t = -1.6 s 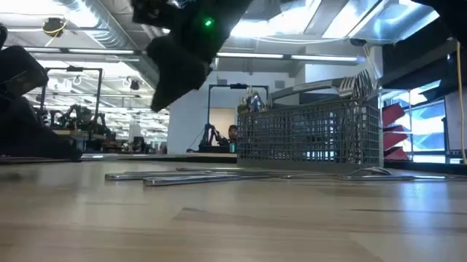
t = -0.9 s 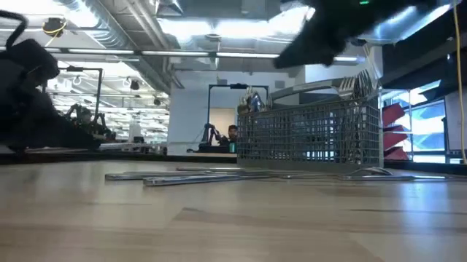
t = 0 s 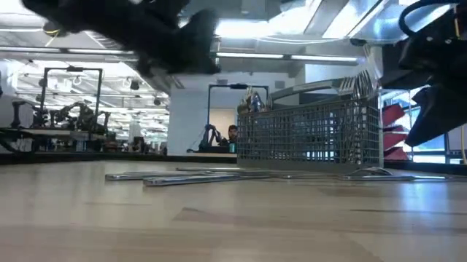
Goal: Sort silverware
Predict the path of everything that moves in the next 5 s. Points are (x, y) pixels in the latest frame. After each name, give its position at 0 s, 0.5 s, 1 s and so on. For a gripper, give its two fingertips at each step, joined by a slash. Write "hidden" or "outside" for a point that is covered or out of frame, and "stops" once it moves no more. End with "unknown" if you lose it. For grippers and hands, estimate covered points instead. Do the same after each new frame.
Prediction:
silver table knife: (232, 71) (271, 64) (310, 57) (315, 57) (312, 59) (307, 67) (301, 83) (297, 104) (294, 117) stops
left gripper: (217, 72)/(220, 69) (261, 64)/(261, 62) (305, 56)/(303, 54) (313, 57)/(310, 55) (312, 60)/(309, 58) (307, 68)/(304, 66) (306, 81)/(303, 79) (305, 87)/(298, 85) (304, 71)/(293, 70) (292, 14)/(284, 15) (233, 55)/(236, 51)
right gripper: (411, 146)/(406, 142) (399, 135)/(395, 130) (387, 124)/(384, 119) (376, 109)/(373, 105) (365, 94)/(363, 90) (359, 84)/(356, 80) (358, 83)/(356, 79) (358, 83)/(355, 79) (358, 84)/(356, 80) (359, 90)/(357, 85) (355, 95)/(352, 90)

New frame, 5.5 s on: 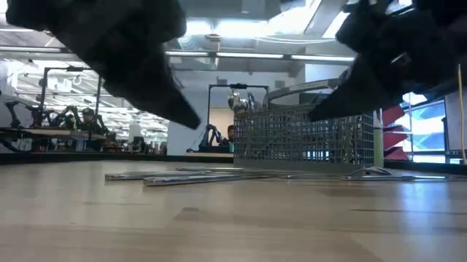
left gripper: (196, 128)/(200, 122) (207, 143)/(215, 133) (197, 153)/(206, 145) (194, 154)/(202, 149) (195, 172)/(202, 166) (199, 185)/(205, 178) stops
right gripper: (312, 122)/(308, 116) (294, 122)/(290, 117) (254, 156)/(250, 151) (240, 173)/(236, 169) (243, 175)/(239, 171) (244, 175)/(239, 171) (243, 175)/(239, 171) (243, 148)/(239, 143) (247, 114)/(243, 109) (249, 131)/(245, 126) (237, 147)/(233, 142)

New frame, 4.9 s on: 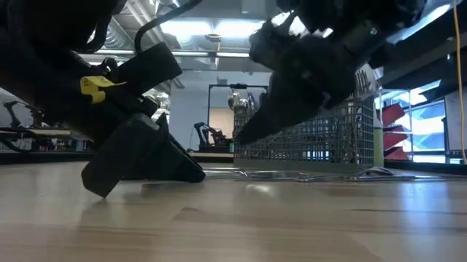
silver table knife: (217, 178) (217, 178) (217, 178) (220, 177) (223, 177) (225, 176) (231, 174) (236, 172) stops
left gripper: (199, 182)/(204, 175) (199, 182)/(204, 175) (199, 182)/(204, 175) (199, 182)/(205, 175) (200, 183)/(206, 175) (201, 183)/(202, 166) (202, 183)/(200, 159) (205, 183)/(203, 164) (206, 183)/(204, 167) (204, 183)/(209, 176) (204, 183)/(209, 176)
right gripper: (240, 145)/(236, 139) (223, 158)/(218, 153) (228, 175)/(222, 170) (230, 179)/(223, 174) (232, 181)/(225, 177) (233, 182)/(225, 178) (236, 180)/(228, 176) (236, 178)/(228, 174) (236, 180)/(228, 175) (236, 180)/(228, 175) (239, 153)/(231, 147)

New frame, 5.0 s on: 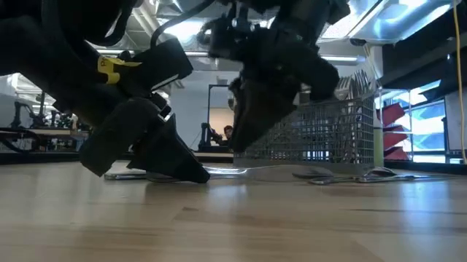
silver table knife: (239, 173) (217, 147) (204, 98) (201, 51) (201, 39) (201, 41) (198, 37) (186, 33) (202, 34) (226, 36) (255, 31)
left gripper: (204, 183)/(209, 176) (184, 154)/(189, 149) (178, 107)/(182, 102) (185, 61)/(189, 56) (187, 48)/(191, 43) (184, 51)/(188, 46) (184, 51)/(188, 45) (190, 55)/(193, 49) (209, 60)/(212, 54) (232, 64)/(235, 60) (259, 56)/(260, 52)
right gripper: (239, 153)/(231, 147) (285, 70)/(280, 65) (312, 54)/(308, 50) (298, 73)/(292, 67) (267, 77)/(259, 69) (237, 75)/(229, 67) (214, 63)/(205, 54) (194, 46)/(185, 35) (245, 54)/(237, 44) (314, 69)/(308, 61) (366, 76)/(360, 69)

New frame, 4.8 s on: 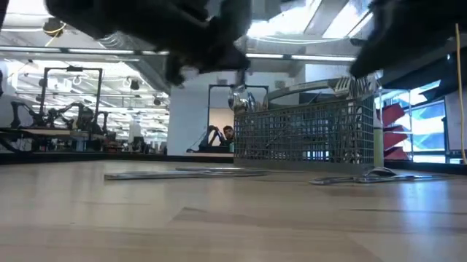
silver table knife: (241, 38) (277, 22) (299, 61) (294, 71) (279, 100) (266, 122) (266, 122) (266, 122) hidden hidden hidden
left gripper: (246, 67)/(249, 63) (279, 40)/(277, 36) (303, 76)/(299, 74) (305, 73)/(298, 72) (308, 66)/(296, 65) (298, 63)/(286, 62) (235, 84)/(237, 79) (170, 119)/(173, 114) (151, 135)/(154, 130) (149, 140)/(152, 134) (149, 140)/(152, 134)
right gripper: (355, 78)/(350, 71) (381, 74)/(374, 66) (381, 76)/(374, 68) (382, 76)/(375, 69) (385, 78)/(378, 71) (384, 77)/(377, 70) (345, 74)/(340, 69) (233, 125)/(228, 120) (214, 172)/(210, 168) stops

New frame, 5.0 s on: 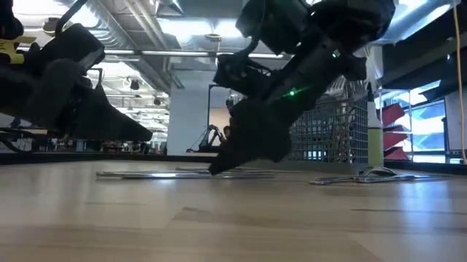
silver table knife: (186, 175) (188, 177) (180, 179) (174, 181) (174, 181) (173, 181) (172, 181) (172, 181) (171, 181) (171, 181) (167, 176)
left gripper: (149, 140)/(152, 134) (144, 153)/(149, 144) (144, 164)/(152, 155) (139, 170)/(149, 162) (110, 153)/(123, 150) (97, 145)/(105, 137) (114, 142)/(120, 135) (118, 156)/(124, 148) (119, 174)/(126, 165) (120, 185)/(127, 175) (118, 179)/(125, 170)

